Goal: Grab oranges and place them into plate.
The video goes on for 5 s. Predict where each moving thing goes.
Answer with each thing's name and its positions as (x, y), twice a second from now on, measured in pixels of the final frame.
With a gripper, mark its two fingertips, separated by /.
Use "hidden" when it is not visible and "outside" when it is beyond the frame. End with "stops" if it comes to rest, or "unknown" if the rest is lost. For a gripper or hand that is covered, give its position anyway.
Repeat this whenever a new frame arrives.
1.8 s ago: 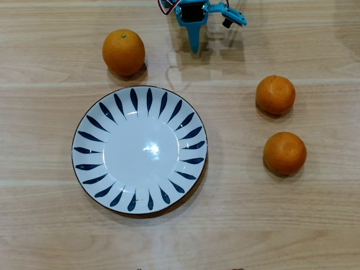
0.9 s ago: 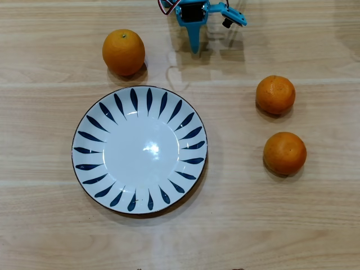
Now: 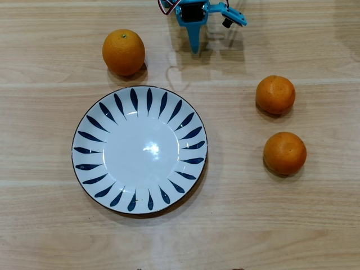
gripper: (194, 53)/(194, 53) (194, 53)/(194, 53) outside outside (148, 9)/(137, 8) (153, 11)/(114, 7) (157, 40)/(116, 37) (151, 54)/(112, 50) (146, 57)/(108, 53) (147, 58)/(112, 54) (146, 58)/(116, 55)

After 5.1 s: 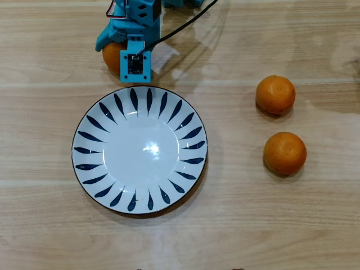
large orange: (124, 52) (129, 51) (150, 74) (156, 96) (151, 119) (131, 126) (132, 117) (146, 115) (135, 111) (131, 111) (127, 111)
small orange: (276, 95) (276, 95) (276, 95) (276, 95) (276, 95) (276, 95) (276, 95) (276, 95) (272, 94) (247, 90) (222, 86)
gripper: (146, 58)/(116, 55) (146, 56)/(118, 53) (159, 66)/(125, 66) (179, 94)/(139, 95) (194, 86)/(157, 89) (250, 49)/(232, 53) (293, 72)/(265, 83) (290, 77)/(261, 89) (296, 97)/(269, 107) (299, 97)/(276, 105) (245, 93)/(217, 102)

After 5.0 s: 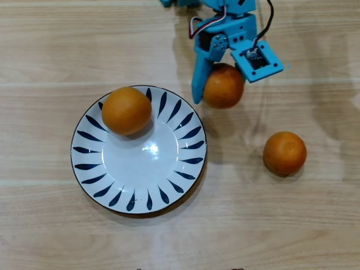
small orange: (222, 86) (170, 113) (161, 129) (146, 151) (148, 151) stops
medium orange: (285, 153) (285, 153) (285, 153) (285, 153) (285, 153) (285, 153) (285, 153) (285, 153) (284, 144) (279, 118) (241, 100)
gripper: (245, 93)/(217, 102) (186, 118)/(157, 126) (177, 130)/(146, 141) (197, 128)/(162, 143) (302, 113)/(283, 124) (331, 129)/(292, 154) (311, 145)/(276, 165) (308, 151)/(279, 167) (303, 149)/(278, 163) (306, 116)/(280, 132) (262, 96)/(232, 111)

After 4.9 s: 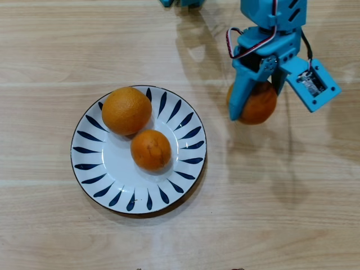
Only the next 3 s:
medium orange: (252, 100) (195, 101) (171, 114) (170, 123) stops
gripper: (275, 99)/(246, 114) (206, 103)/(174, 110) (193, 107)/(145, 114) (197, 87)/(176, 91) (189, 59)/(189, 59) stops

